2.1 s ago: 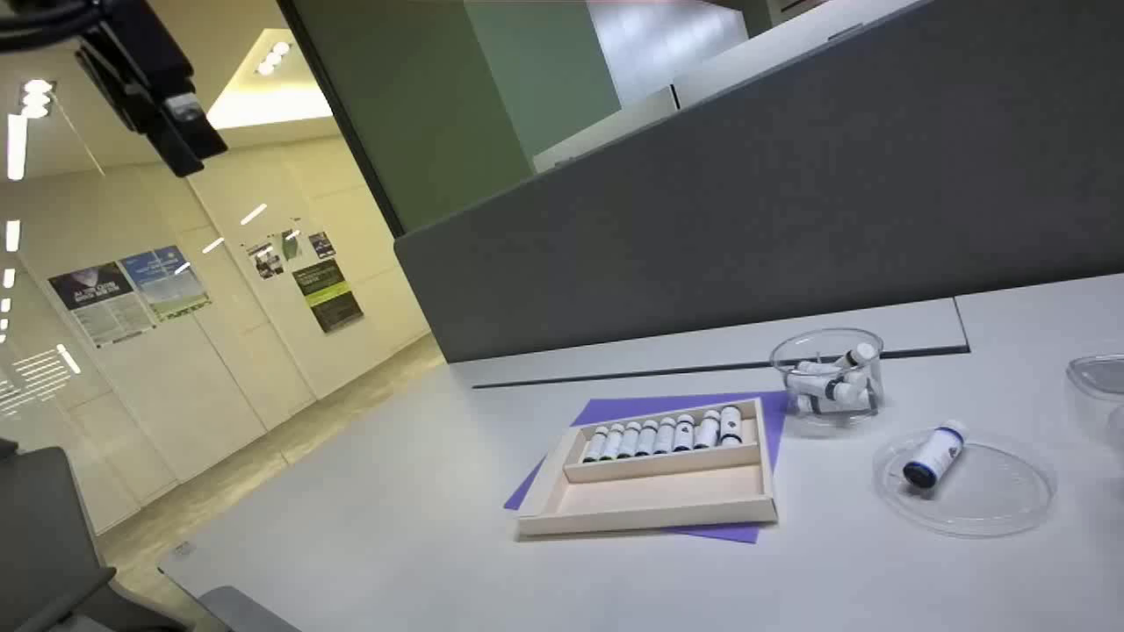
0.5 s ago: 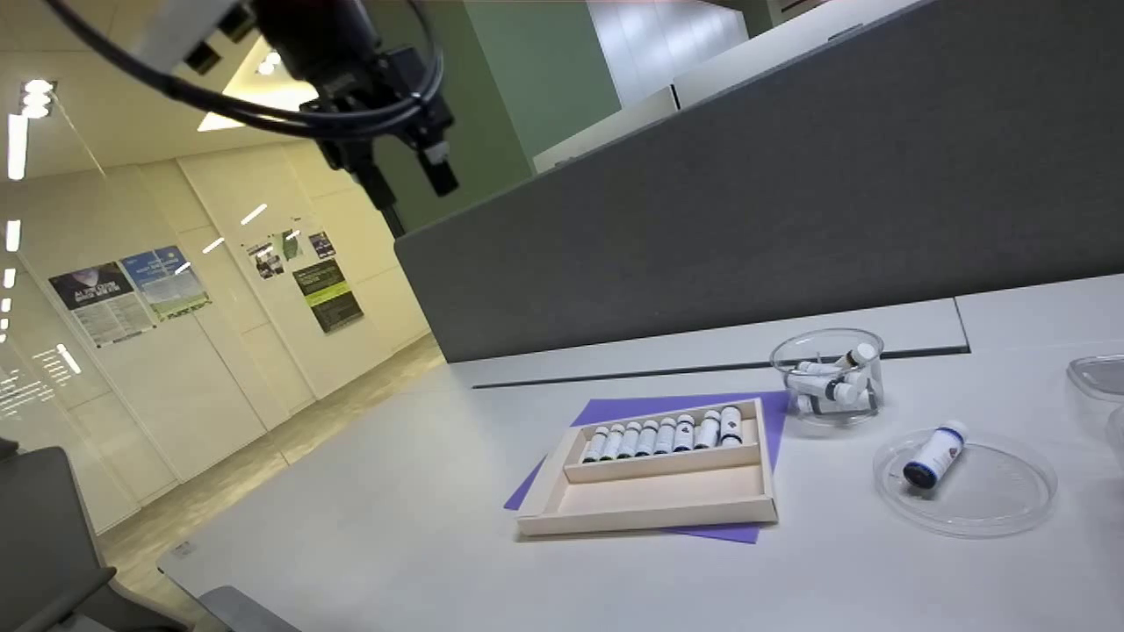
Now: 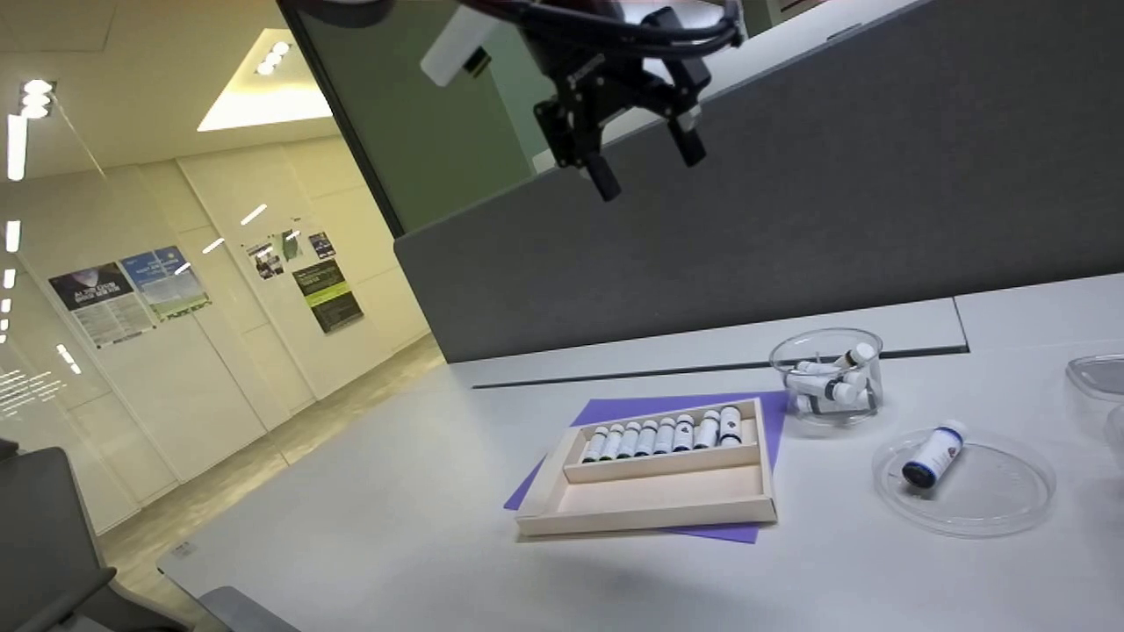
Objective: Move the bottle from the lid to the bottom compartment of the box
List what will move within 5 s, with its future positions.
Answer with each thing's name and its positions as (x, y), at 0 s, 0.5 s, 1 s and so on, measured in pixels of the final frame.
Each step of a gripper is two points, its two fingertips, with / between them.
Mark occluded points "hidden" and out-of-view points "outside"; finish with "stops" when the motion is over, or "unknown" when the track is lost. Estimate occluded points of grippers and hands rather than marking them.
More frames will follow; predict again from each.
gripper: (696, 160)/(618, 194) (706, 156)/(629, 191) (755, 154)/(671, 193) (928, 218)/(817, 252) (1019, 303)/(888, 320) (1017, 307)/(887, 324) (1053, 391)/(919, 389) (1051, 421)/(924, 414) (1029, 452)/(926, 444) (994, 453)/(959, 450) (972, 410)/(945, 409)

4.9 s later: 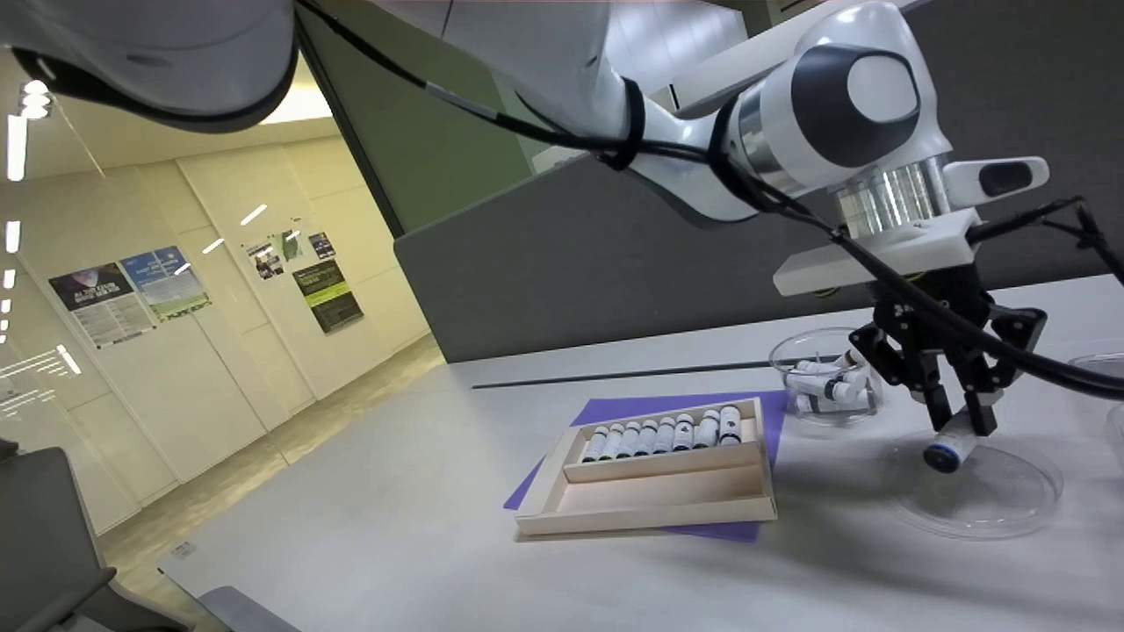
white bottle with blue base: (954, 439) (861, 447) (768, 456) (706, 462) (705, 462) (699, 468) (698, 467) (704, 465) (711, 469) (719, 469) (731, 467)
gripper: (982, 431)/(955, 429) (875, 378)/(853, 378) (754, 428)/(736, 428) (717, 458)/(699, 457) (718, 449)/(701, 448) (714, 456)/(696, 455) (709, 462)/(692, 460) (716, 456)/(698, 454) (740, 456)/(679, 450) (731, 458)/(701, 455) (749, 430)/(711, 427)

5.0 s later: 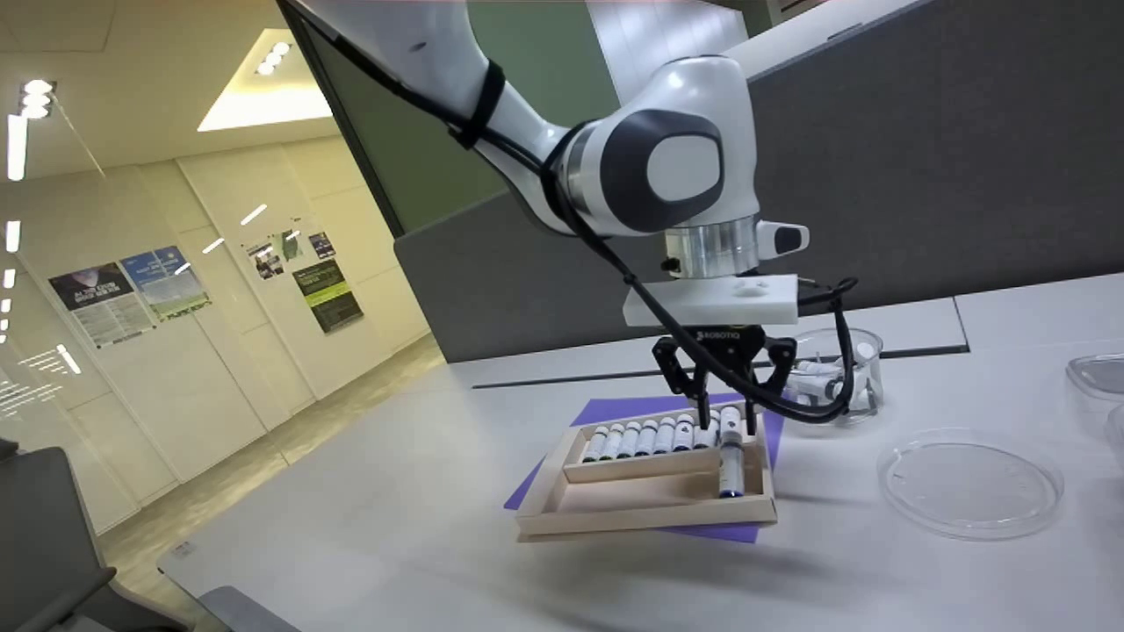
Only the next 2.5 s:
gripper: (749, 430)/(711, 427) (742, 402)/(741, 402) (748, 421)/(748, 421) (746, 441)/(746, 441) (739, 450)/(739, 450) (713, 454)/(711, 453)

